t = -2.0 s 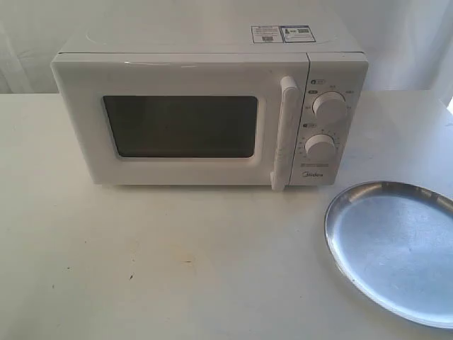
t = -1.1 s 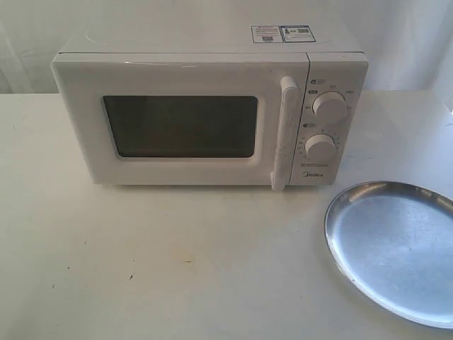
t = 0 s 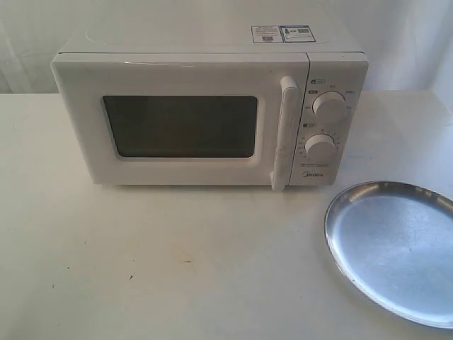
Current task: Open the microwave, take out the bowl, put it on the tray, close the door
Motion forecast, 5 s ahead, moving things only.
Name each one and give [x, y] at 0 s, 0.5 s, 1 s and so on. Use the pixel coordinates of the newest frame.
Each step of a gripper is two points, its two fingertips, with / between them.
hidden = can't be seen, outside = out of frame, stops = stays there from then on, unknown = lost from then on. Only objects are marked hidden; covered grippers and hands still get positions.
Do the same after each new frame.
white microwave door: [181, 119] [181, 119] [181, 119] [181, 119] [181, 119] [181, 119] [181, 119] [178, 142] [167, 162] [120, 195] [67, 202]
robot's right gripper: outside outside [322, 140]/[322, 140] [310, 163]/[331, 139] [292, 154]/[318, 127] [252, 156]/[268, 137] [250, 160]/[264, 138] [240, 199]/[244, 187] [246, 234]/[251, 201] [259, 303]/[259, 301] [239, 143]/[252, 118]

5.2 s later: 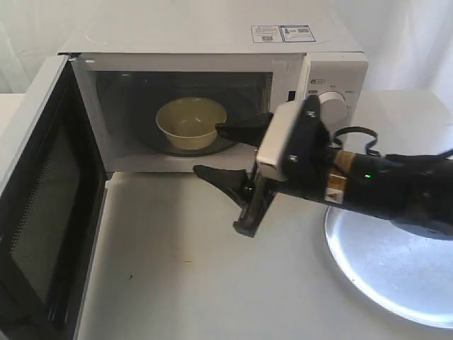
white microwave door: [47, 200] [45, 199] [44, 198] [44, 198] [44, 198] [44, 198] [46, 201] [70, 202] [152, 178] [181, 130] [181, 121]
cream bowl: [191, 123] [193, 113] [218, 121] [337, 199] [361, 200] hidden [369, 216] hidden hidden [369, 216] [369, 216]
robot's right gripper: [195, 165]/[216, 122] [173, 141]/[191, 108] [157, 138]/[158, 135] [327, 256]/[329, 252] [335, 232]/[344, 214] [257, 195]/[263, 186] outside outside [103, 10]/[103, 10] outside outside

